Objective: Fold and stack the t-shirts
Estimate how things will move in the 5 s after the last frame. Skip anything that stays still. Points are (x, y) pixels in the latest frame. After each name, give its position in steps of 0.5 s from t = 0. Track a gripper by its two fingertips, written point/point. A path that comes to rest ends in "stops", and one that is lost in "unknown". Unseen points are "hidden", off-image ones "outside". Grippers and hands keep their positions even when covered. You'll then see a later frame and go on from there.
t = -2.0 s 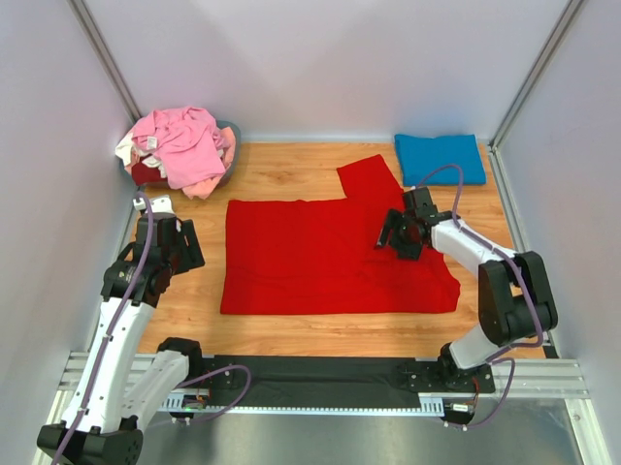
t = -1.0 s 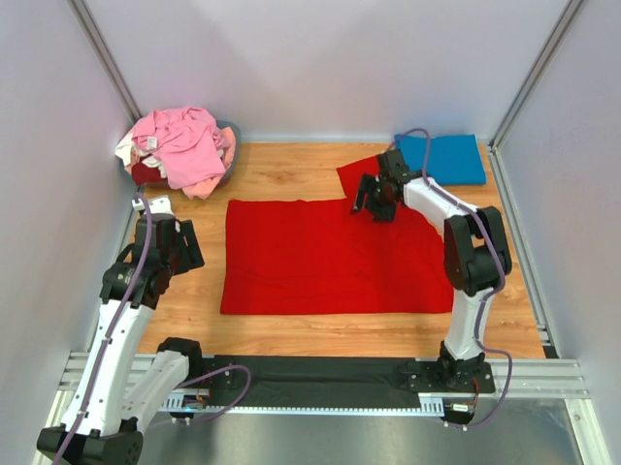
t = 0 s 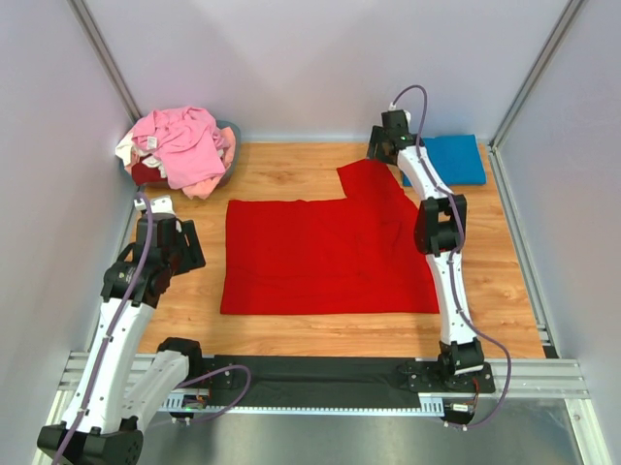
robot's left gripper: (172, 260)/(199, 253) (173, 260)/(199, 254) (173, 260)/(199, 253) (192, 257)/(215, 251) (224, 204)/(243, 199) (240, 194)/(259, 191) (238, 196)/(257, 193) (248, 192)/(264, 188) (257, 189)/(257, 189) (244, 186)/(244, 186) (234, 172)/(234, 172)
robot's right gripper: (375, 158)/(394, 162) (367, 161)/(382, 165) (362, 166)/(362, 166) (386, 155)/(386, 155) (399, 142)/(399, 142) (419, 158)/(419, 158) (425, 160)/(425, 160) (421, 160)/(421, 160) (415, 161)/(415, 161) (398, 153)/(398, 153) (392, 162)/(392, 162)

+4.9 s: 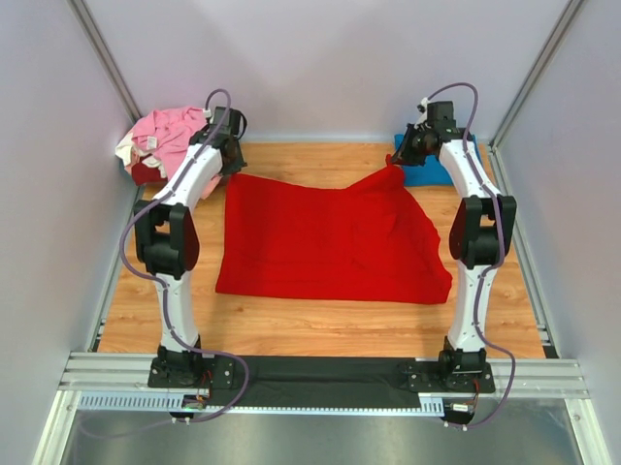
red t-shirt: (335, 239) (334, 243) (333, 249) (333, 253) (333, 257) (334, 259) (334, 259) (330, 254) (315, 250) (308, 256) (305, 251)
robot's left gripper: (233, 171)/(233, 171) (235, 189)/(235, 189) (236, 193)/(236, 193) (234, 199)/(234, 199) (231, 215)/(231, 215) (211, 229)/(226, 226) (228, 223)/(241, 221) (248, 242)/(258, 242) (250, 279)/(259, 279) (273, 316)/(283, 315) (277, 326)/(289, 325)
robot's right gripper: (393, 162)/(393, 162) (396, 177)/(396, 177) (408, 196)/(408, 196) (419, 208)/(419, 208) (423, 238)/(423, 238) (424, 251)/(446, 266) (399, 244)/(412, 251) (387, 254)/(400, 259) (361, 214)/(374, 219) (329, 190)/(339, 194) (314, 176)/(323, 181)

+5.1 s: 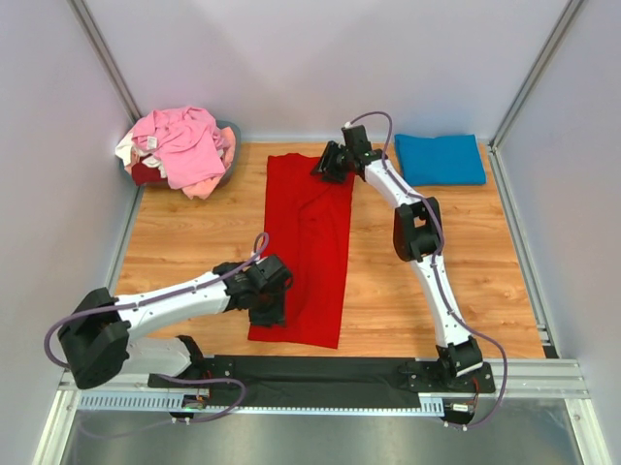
red t-shirt: (305, 248) (305, 248) (305, 248) (305, 248) (305, 248) (305, 248) (306, 248) (308, 249) (310, 248) (310, 228) (310, 221)
robot's left gripper: (272, 326)/(285, 325) (254, 318)/(274, 316) (238, 313)/(267, 311) (236, 331)/(259, 327) (243, 333)/(263, 330) (246, 332)/(265, 329) (254, 329)/(262, 328) (264, 333)/(264, 333) (274, 322)/(274, 322) (271, 285)/(271, 285) (276, 252)/(276, 252)
robot's right gripper: (314, 174)/(323, 179) (313, 161)/(329, 170) (341, 172)/(361, 180) (354, 322)/(371, 323) (339, 344)/(353, 343) (331, 340)/(339, 340) (334, 339)/(334, 339) (348, 340)/(348, 340) (357, 331)/(357, 331) (357, 274)/(357, 274) (357, 240)/(357, 240)

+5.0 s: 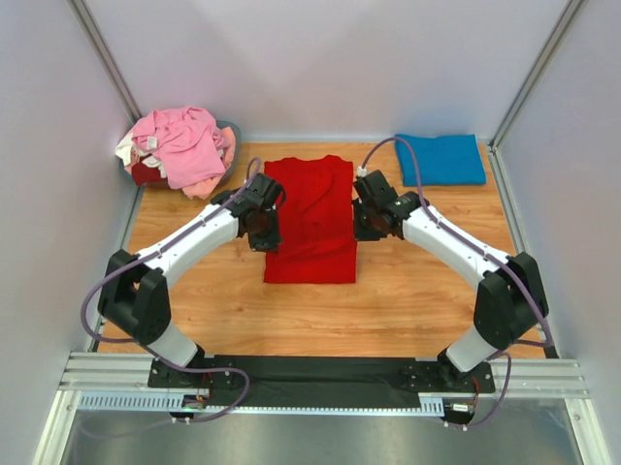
robot's left gripper: (276, 251)/(276, 251) (276, 238)/(276, 238) (272, 221)/(286, 218) (266, 217)/(284, 213) (280, 264)/(293, 261) (277, 277)/(288, 275) (261, 272)/(281, 269) (244, 281)/(268, 277) (244, 282)/(267, 277) (250, 283)/(270, 278) (258, 278)/(266, 276)
robot's right gripper: (357, 238)/(357, 238) (353, 232)/(353, 232) (345, 209)/(363, 211) (354, 221)/(360, 222) (339, 269)/(339, 269) (341, 282)/(341, 282) (347, 280)/(358, 282) (353, 280)/(369, 282) (344, 279)/(356, 282) (341, 278)/(349, 280) (342, 280)/(345, 281)

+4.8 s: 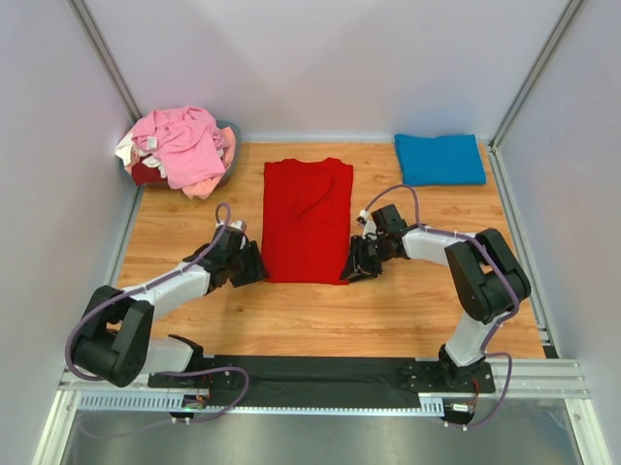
red t-shirt: (307, 222) (307, 225) (309, 241) (310, 239) (309, 233) (309, 224) (309, 224) (307, 224) (310, 221) (338, 197) (384, 180)
robot's left gripper: (256, 279)/(269, 275) (264, 276)/(264, 276) (267, 298)/(267, 298) (259, 274)/(259, 274) (259, 246)/(259, 246) (263, 178)/(284, 173) (261, 195)/(287, 188) (217, 217)/(248, 213) (190, 259)/(222, 257) (182, 263)/(214, 260) (174, 263)/(207, 258)
robot's right gripper: (341, 279)/(347, 280) (344, 281)/(344, 281) (358, 302)/(358, 302) (358, 272)/(358, 272) (358, 247)/(358, 247) (344, 177)/(368, 183) (351, 208)/(375, 215) (346, 207)/(364, 215) (338, 215)/(338, 215) (367, 174)/(367, 174) (409, 158)/(409, 158)

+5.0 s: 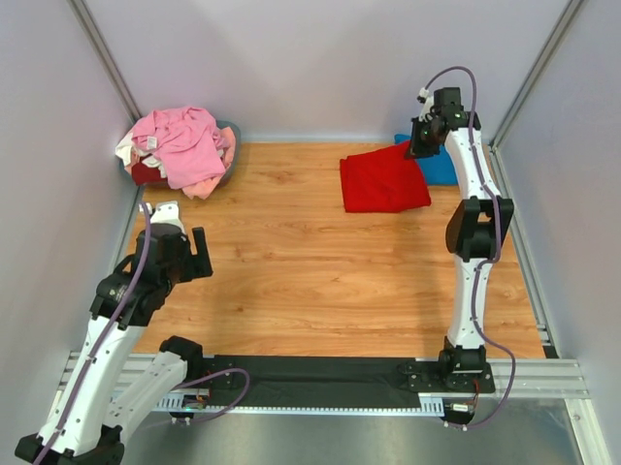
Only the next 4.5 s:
red t-shirt: (384, 180) (414, 164) (423, 148) (438, 136) (440, 137) (440, 152) stops
robot's right gripper: (409, 158)/(409, 158) (437, 139)/(437, 139) (447, 122)/(447, 122) (465, 108)/(465, 108) (467, 111)/(467, 111) (478, 136)/(506, 144) (502, 65)/(537, 86) (376, 224)/(404, 230) (346, 277)/(375, 277) (343, 291)/(372, 290)

